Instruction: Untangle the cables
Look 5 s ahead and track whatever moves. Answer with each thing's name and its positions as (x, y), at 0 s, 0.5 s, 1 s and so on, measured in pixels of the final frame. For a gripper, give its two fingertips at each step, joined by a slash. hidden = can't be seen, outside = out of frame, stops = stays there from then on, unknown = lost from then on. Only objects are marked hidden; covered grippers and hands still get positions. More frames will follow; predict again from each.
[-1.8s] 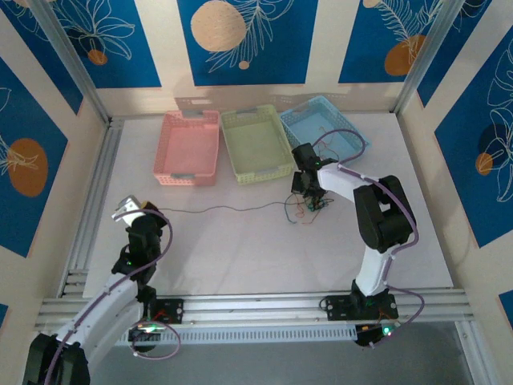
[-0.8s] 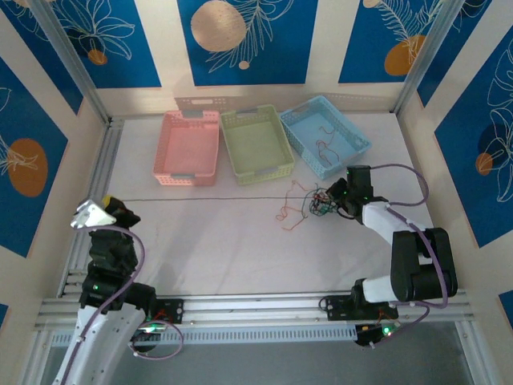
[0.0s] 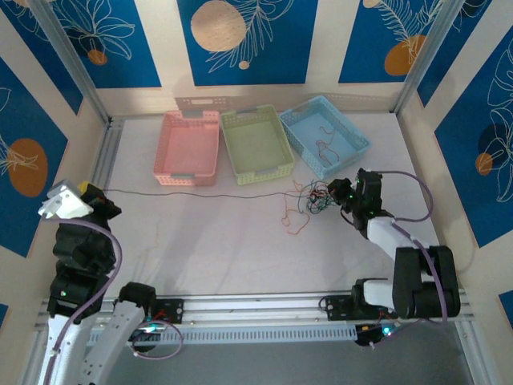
orange cable: (297, 207) (291, 206) (286, 204) (281, 203) (281, 204) (276, 207) (271, 210) (266, 213) (262, 218) (255, 220) (248, 218)
green cable: (317, 198) (308, 201) (299, 203) (290, 205) (290, 205) (284, 206) (278, 206) (273, 207) (266, 209) (256, 210) (248, 207)
long black cable: (220, 195) (228, 205) (235, 216) (243, 226) (243, 226) (241, 229) (240, 231) (238, 233) (235, 234) (230, 235) (225, 236)
green cable: (319, 199) (310, 201) (301, 204) (292, 206) (292, 206) (286, 207) (280, 207) (274, 208) (268, 210) (259, 211) (253, 208)
short black cable: (322, 195) (312, 197) (302, 200) (292, 202) (292, 202) (285, 203) (279, 203) (273, 204) (267, 207) (259, 207) (252, 204)
robot's left gripper: (86, 182)/(86, 182) (100, 172)/(101, 171) (170, 202)/(188, 200) (216, 200)/(234, 205) (238, 197)/(255, 205) (235, 191)/(252, 199) (236, 192)/(253, 199) (242, 194)/(257, 202) (251, 197)/(259, 202) (244, 199)/(245, 199) (238, 195)/(239, 195)
robot's right gripper: (331, 184)/(332, 185) (326, 185)/(327, 186) (297, 178)/(298, 179) (278, 180)/(284, 181) (279, 181)/(284, 182) (282, 186)/(288, 187) (280, 190)/(280, 190) (264, 188)/(265, 188) (260, 189)/(261, 189) (262, 188)/(273, 185) (264, 184)/(273, 184)

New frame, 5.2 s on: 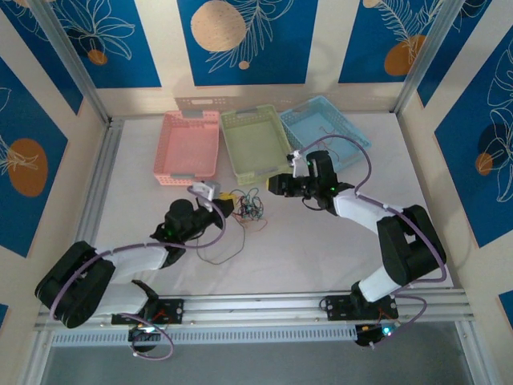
orange cable: (246, 217) (239, 213) (239, 213) (240, 212) (230, 210) (225, 209) (230, 209) (216, 211) (196, 215) (176, 207) (224, 219)
green cable: (246, 205) (236, 201) (236, 201) (226, 198) (201, 198) (187, 196) (198, 192) (182, 191) (152, 191) (168, 176) (224, 191)
long black cable: (224, 235) (222, 232) (222, 232) (224, 226) (238, 218) (246, 216) (248, 217) (248, 216) (248, 215) (250, 218) (243, 216)
green cable: (251, 207) (241, 203) (241, 203) (243, 194) (281, 192) (305, 194) (309, 197) (308, 198) (307, 198) (304, 199) (284, 197)
short black cable: (250, 202) (242, 197) (243, 197) (254, 189) (296, 189) (319, 192) (322, 195) (322, 196) (321, 196) (317, 195) (293, 195)
robot's left gripper: (234, 195)/(235, 195) (223, 191)/(224, 192) (223, 191)/(224, 191) (218, 190)/(219, 190) (185, 193)/(185, 192) (167, 196)/(168, 196) (181, 193)/(182, 193) (203, 181)/(204, 181) (138, 184)/(138, 184) (135, 172)/(136, 172) (211, 179)/(212, 179)
robot's right gripper: (266, 184)/(274, 184) (250, 193)/(258, 191) (246, 198)/(252, 197) (264, 191)/(264, 191) (329, 190)/(329, 190) (345, 197)/(345, 197) (342, 197)/(342, 197) (340, 197)/(341, 197) (340, 197)/(340, 197) (338, 196)/(338, 196) (294, 178)/(308, 183)

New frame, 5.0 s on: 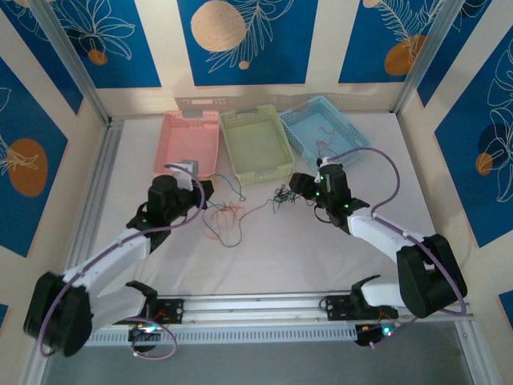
orange cable: (224, 219) (225, 218) (223, 217) (223, 217) (224, 217) (228, 213) (228, 213) (229, 211) (227, 211) (236, 202) (244, 192)
green cable: (224, 191) (230, 191) (229, 190) (229, 190) (229, 190) (229, 189) (228, 189) (226, 188) (226, 188) (223, 186) (205, 183)
robot's left gripper: (211, 180)/(212, 180) (221, 183)/(221, 183) (220, 180)/(221, 180) (221, 182)/(222, 182) (222, 182)/(222, 182) (220, 182)/(220, 182) (218, 183)/(218, 183) (216, 183)/(216, 183) (216, 182)/(217, 182) (217, 182)/(218, 182) (187, 184)/(188, 184)
robot's right gripper: (294, 178)/(308, 182) (258, 191)/(269, 188) (226, 219)/(231, 208) (230, 213)/(237, 199) (234, 210)/(236, 205) (240, 206)/(242, 202) (241, 204)/(242, 203) (243, 203)/(244, 200) (239, 205)/(243, 196) (241, 198)/(241, 197) (276, 175)/(276, 174)

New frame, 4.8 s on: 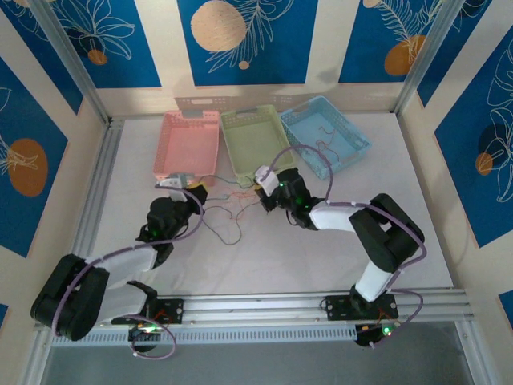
orange cable: (244, 195) (244, 188) (250, 202) (251, 205) (251, 205) (247, 210) (243, 215) (240, 216) (234, 213) (226, 205) (226, 203)
green cable: (220, 185) (181, 180) (144, 160) (177, 135) (191, 151) (192, 160) stops
robot's left gripper: (203, 183)/(204, 183) (165, 182)/(166, 182) (114, 166)/(115, 166) (170, 129)/(171, 129) (172, 133)/(187, 129) (189, 166)/(206, 164) (241, 189)/(255, 200) (261, 195)/(269, 203) (251, 192)/(251, 192) (233, 165)/(234, 165) (242, 166)/(242, 166)
robot's right gripper: (257, 186)/(258, 186) (282, 174)/(283, 174) (297, 174)/(298, 174) (297, 175)/(298, 175) (296, 175)/(296, 175) (277, 173)/(278, 173) (257, 186)/(257, 186) (255, 188)/(255, 188) (257, 186)/(263, 179) (250, 191)/(258, 181) (235, 210)/(240, 196)

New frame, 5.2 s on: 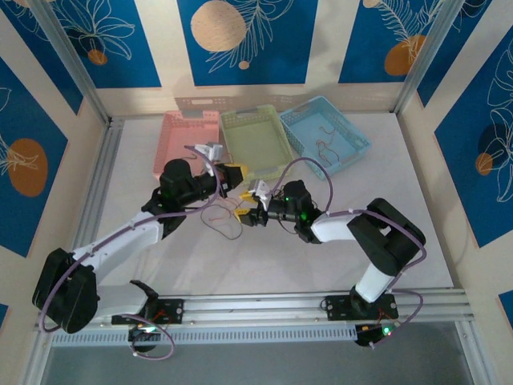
orange cable: (227, 203) (228, 205) (258, 172) (289, 146) (319, 120) (320, 129) (320, 134) stops
long black cable: (240, 214) (240, 214) (240, 214) (240, 213) (241, 211) (241, 211) (241, 211) (238, 211) (228, 218) (220, 228) (220, 228)
green cable: (282, 199) (282, 199) (284, 200) (284, 200) (284, 200) (284, 200) (284, 200) (278, 204) (263, 217) (256, 228) (256, 228)
short black cable: (297, 201) (297, 201) (298, 201) (298, 201) (298, 201) (298, 201) (298, 201) (290, 204) (272, 212) (263, 219) (263, 219)
robot's left gripper: (247, 168)/(247, 168) (249, 170)/(250, 171) (220, 174)/(239, 178) (206, 188)/(226, 190) (207, 189)/(226, 190) (206, 190)/(225, 192) (206, 191)/(225, 193) (206, 191)/(225, 193) (207, 191)/(225, 193) (210, 191)/(227, 193) (213, 192)/(229, 196)
robot's right gripper: (234, 211)/(239, 197) (241, 197)/(242, 196) (286, 150)/(287, 149) (329, 74)/(330, 74) (335, 86)/(336, 86) (328, 117)/(340, 123) (300, 175)/(311, 177) (297, 192)/(306, 193) (262, 191)/(264, 191) (266, 190)/(276, 189) (271, 204)/(281, 204)

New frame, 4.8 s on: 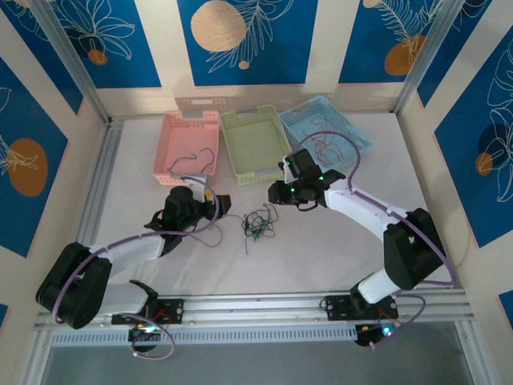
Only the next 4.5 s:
long black cable: (220, 228) (220, 228) (220, 226) (220, 222) (220, 217) (220, 213) (218, 213) (218, 213) (210, 205) (196, 199)
green cable: (256, 228) (256, 228) (252, 223) (253, 214) (254, 204) (254, 195) (253, 194) (251, 193) (228, 186) (182, 182)
short black cable: (263, 219) (263, 219) (257, 211) (257, 199) (257, 188) (256, 176) (256, 176) (256, 176) (264, 172) (285, 175)
robot's left gripper: (213, 192)/(229, 195) (213, 192)/(229, 196) (215, 194)/(230, 197) (217, 195)/(232, 198) (223, 192)/(238, 196) (250, 191)/(262, 197) (252, 198)/(262, 204) (254, 202)/(254, 202) (227, 191)/(228, 191) (179, 194)/(180, 194)
robot's right gripper: (271, 197)/(279, 197) (262, 205)/(272, 204) (257, 192)/(258, 192) (251, 164)/(251, 164) (255, 164)/(255, 164) (258, 161)/(258, 161) (260, 161)/(260, 161) (261, 162)/(261, 161) (290, 158)/(290, 158) (318, 159)/(318, 159)

